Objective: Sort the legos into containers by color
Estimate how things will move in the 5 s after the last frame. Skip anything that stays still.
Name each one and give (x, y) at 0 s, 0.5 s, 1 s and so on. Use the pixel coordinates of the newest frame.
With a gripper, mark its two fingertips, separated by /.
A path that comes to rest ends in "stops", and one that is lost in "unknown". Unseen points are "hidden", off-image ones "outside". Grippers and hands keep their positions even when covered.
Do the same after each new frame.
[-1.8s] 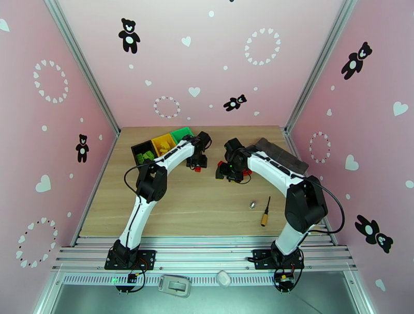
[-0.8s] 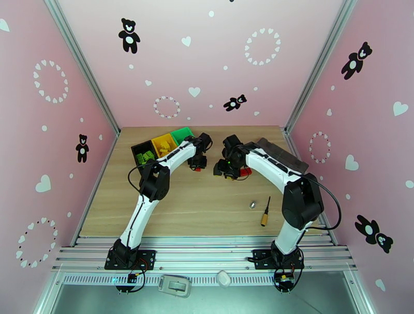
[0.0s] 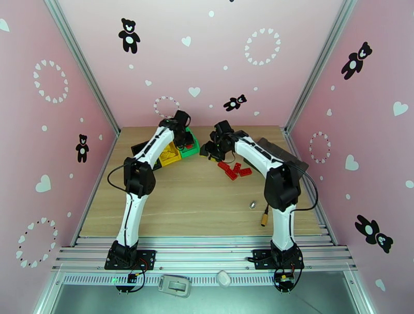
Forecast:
red lego brick: (231, 174) (231, 174) (231, 174) (231, 174) (232, 174) (232, 174) (233, 174) (222, 174) (195, 157) (187, 149) (183, 145)
left gripper: (185, 147)/(192, 144) (177, 144)/(189, 137) (182, 155)/(196, 149) (188, 167)/(202, 161) (186, 168)/(201, 162) (185, 170)/(200, 163) (184, 171)/(199, 164) (182, 167)/(196, 158) (168, 156)/(180, 145) (166, 161)/(178, 150) (168, 165)/(182, 154)
right gripper: (202, 154)/(213, 160) (199, 145)/(210, 152) (210, 159)/(222, 164) (221, 173)/(235, 175) (224, 173)/(238, 174) (226, 173)/(241, 174) (228, 174)/(240, 174) (218, 173)/(226, 174) (193, 155)/(200, 158) (187, 145)/(195, 151) (191, 143)/(201, 149)

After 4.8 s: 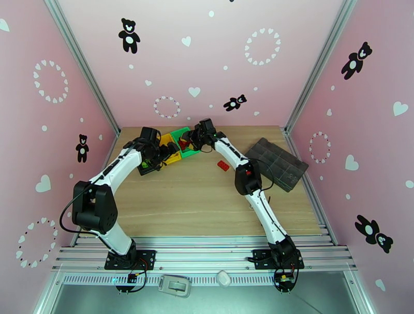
red lego brick: (223, 166) (223, 166) (223, 166) (223, 166) (223, 167) (221, 167) (216, 165) (197, 152) (186, 144) hidden hidden
left gripper: (164, 164)/(177, 153) (174, 166)/(189, 155) (180, 167)/(195, 156) (180, 168)/(195, 157) (179, 168)/(194, 158) (178, 168)/(194, 158) (177, 167)/(192, 156) (173, 159)/(186, 147) (175, 156)/(187, 143) (184, 159)/(198, 149) (189, 162)/(204, 152)
right gripper: (183, 140)/(191, 147) (202, 148)/(215, 152) (215, 158)/(230, 158) (216, 165)/(230, 165) (217, 167)/(229, 167) (217, 168)/(226, 168) (213, 165)/(221, 166) (195, 150)/(203, 154) (191, 142)/(200, 148) (209, 145)/(221, 151) (219, 151)/(232, 155)

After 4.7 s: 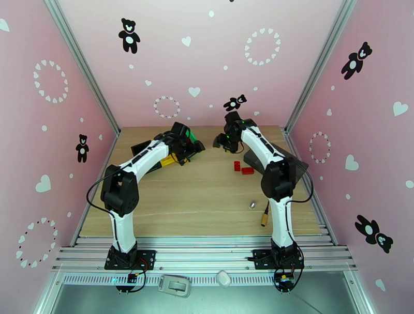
red lego brick: (237, 166) (237, 166) (237, 166) (235, 166) (229, 165) (223, 165) (206, 157) (189, 149) (186, 147) hidden hidden
left gripper: (188, 161)/(202, 151) (191, 163)/(206, 154) (194, 166)/(209, 157) (195, 167)/(210, 159) (190, 164)/(205, 155) (185, 161)/(199, 150) (176, 156)/(188, 144) (170, 156)/(181, 143) (172, 156)/(184, 143) (190, 164)/(205, 155) (196, 167)/(212, 158)
right gripper: (215, 147)/(229, 152) (221, 154)/(235, 157) (227, 161)/(240, 162) (230, 166)/(243, 167) (225, 165)/(235, 166) (219, 165)/(228, 166) (203, 156)/(211, 159) (189, 140)/(196, 147) (192, 141)/(201, 148) (218, 154)/(230, 162) (237, 170)/(250, 176)

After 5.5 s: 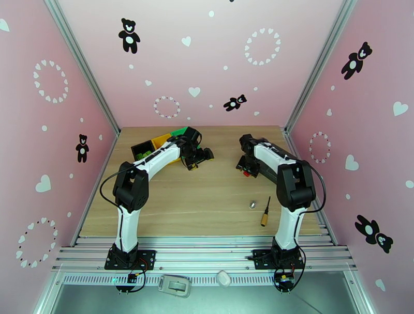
red lego brick: (249, 171) (249, 171) (248, 171) (236, 169) (215, 161) (192, 146) (183, 140) stops
left gripper: (195, 167)/(211, 159) (194, 170)/(210, 162) (193, 169)/(209, 161) (188, 168)/(203, 158) (176, 162)/(190, 150) (168, 158)/(179, 145) (164, 157)/(176, 145) (145, 154)/(161, 143) (116, 148)/(139, 141) (102, 149)/(128, 144) (110, 161)/(135, 157)
right gripper: (239, 169)/(252, 175) (239, 169)/(252, 174) (244, 171)/(252, 174) (232, 169)/(240, 172) (211, 161)/(218, 164) (191, 146)/(198, 151) (188, 139)/(197, 146) (208, 142)/(224, 149) (239, 148)/(263, 153) (257, 155)/(286, 158) (255, 163)/(282, 166)

